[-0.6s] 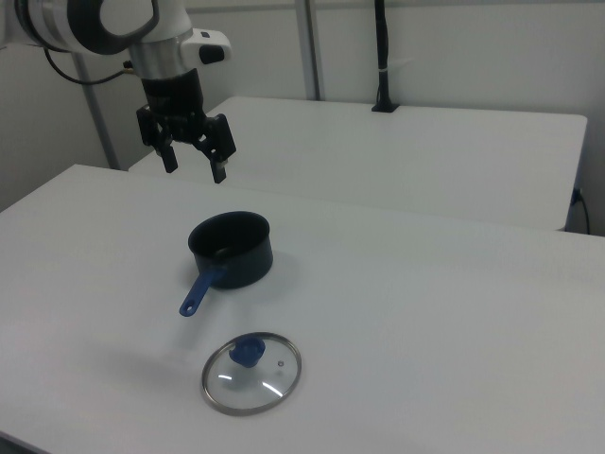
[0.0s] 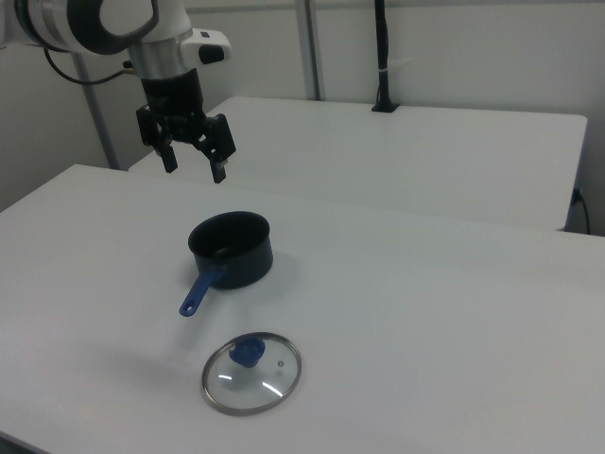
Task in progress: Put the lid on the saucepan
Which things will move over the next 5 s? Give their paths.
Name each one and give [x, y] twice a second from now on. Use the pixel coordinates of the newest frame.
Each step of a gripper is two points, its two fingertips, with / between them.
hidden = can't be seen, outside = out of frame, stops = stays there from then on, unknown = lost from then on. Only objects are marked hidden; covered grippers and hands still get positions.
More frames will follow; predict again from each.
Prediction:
glass lid with blue knob: [251, 373] [251, 373] [251, 373] [251, 373] [252, 364] [255, 328] [258, 292] [251, 255] [244, 224] [239, 227] [233, 230]
gripper: [219, 180]/[175, 171] [231, 183]/[181, 181] [260, 266]/[211, 263] [277, 335]/[231, 332] [276, 354]/[231, 350] [266, 357]/[237, 354] [272, 281]/[244, 278] [261, 212]/[237, 208] [251, 215]/[231, 210] [232, 219]/[216, 210] [232, 223]/[217, 213]

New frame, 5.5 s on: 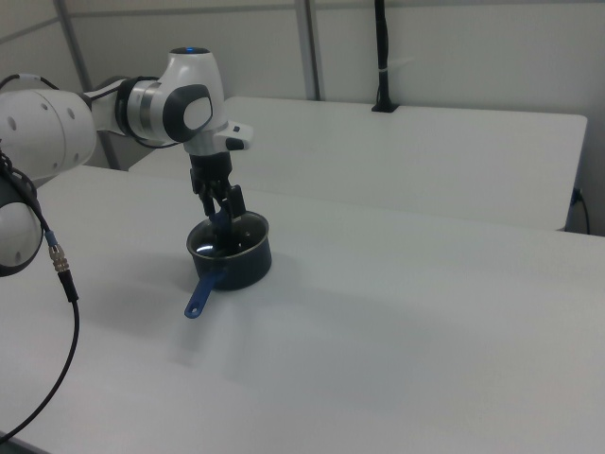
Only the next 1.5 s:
gripper: [235, 232]/[212, 216] [230, 190]/[206, 173] [192, 164]/[165, 147] [220, 176]/[177, 169]

